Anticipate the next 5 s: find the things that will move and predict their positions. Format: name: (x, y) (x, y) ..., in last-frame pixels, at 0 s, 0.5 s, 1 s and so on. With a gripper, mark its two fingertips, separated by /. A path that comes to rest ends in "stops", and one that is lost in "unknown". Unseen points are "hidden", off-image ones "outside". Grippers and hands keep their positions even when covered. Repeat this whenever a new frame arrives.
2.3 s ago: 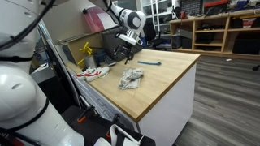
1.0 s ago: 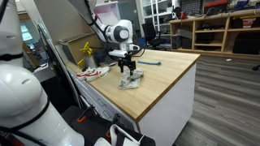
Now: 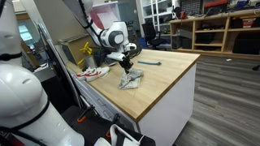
gripper: (128, 73)/(127, 73) (124, 74)/(123, 74) (127, 76)/(127, 76) (131, 72)/(125, 73) (118, 74)/(108, 73) (122, 79)/(115, 78) (126, 82)/(125, 82) (128, 82)/(128, 82) (126, 85)/(126, 85) (127, 85)/(127, 85) (119, 77)/(116, 77)

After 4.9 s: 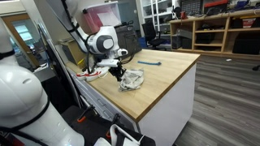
gripper: (121, 81)/(119, 81) (120, 69)/(113, 68) (127, 70)/(117, 69) (133, 70)/(124, 69) (133, 69)/(126, 66) (133, 70)/(130, 67) (126, 74)/(126, 70) (129, 75)/(130, 71) (132, 75)/(133, 71) (132, 73)/(132, 69) (132, 73)/(132, 68)

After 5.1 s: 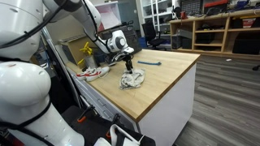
patterned white cloth: (132, 79) (133, 78) (132, 76) (131, 73) (130, 68) (128, 70) (129, 73) stops
gripper: (132, 73)/(132, 69) (132, 73)/(132, 70) (132, 71)/(132, 70) (130, 66)/(130, 66) (127, 60)/(126, 60) (125, 65)/(124, 64) (125, 73)/(125, 72) (125, 78)/(124, 75) (122, 71)/(119, 65) (115, 60)/(112, 55) (120, 67)/(116, 63)

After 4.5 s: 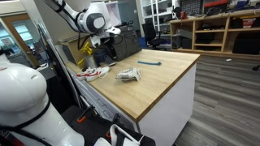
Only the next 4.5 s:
gripper: (116, 60)/(112, 55) (120, 66)/(116, 62) (125, 73)/(123, 72) (127, 76)/(126, 76) (127, 78)/(127, 78) (122, 73)/(121, 72) (120, 64)/(115, 62) (110, 63)/(102, 60) (107, 62)/(97, 59) (109, 58)/(98, 56)

